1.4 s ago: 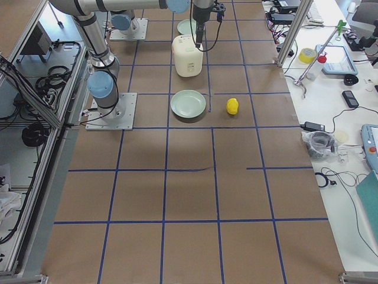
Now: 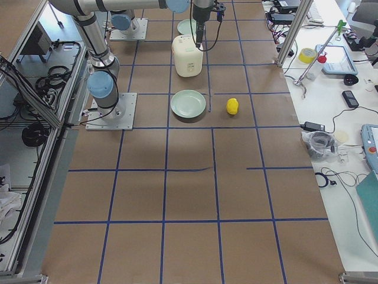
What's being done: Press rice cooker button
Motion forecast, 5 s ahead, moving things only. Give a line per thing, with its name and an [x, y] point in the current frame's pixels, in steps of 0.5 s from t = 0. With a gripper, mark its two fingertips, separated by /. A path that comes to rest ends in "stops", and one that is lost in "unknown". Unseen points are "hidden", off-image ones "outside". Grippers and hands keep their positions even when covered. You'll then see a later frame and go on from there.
black robot gripper: [198, 47]/[199, 47] [196, 45]/[198, 45] [195, 42]/[196, 42] [193, 40]/[194, 40] [191, 41]/[193, 41] [190, 45]/[192, 45] [190, 48]/[191, 48] stops

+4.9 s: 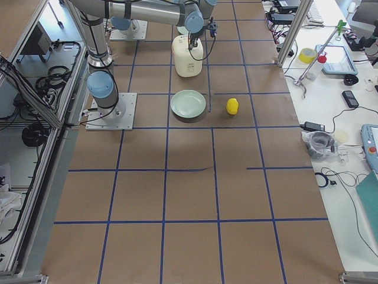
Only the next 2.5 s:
white rice cooker: [188, 56] [188, 55] [188, 52] [187, 45] stops
black robot gripper: [190, 50]/[191, 50] [191, 44]/[192, 44] [194, 38]/[195, 38] [199, 36]/[200, 36] [203, 43]/[204, 43] [204, 46]/[205, 46]

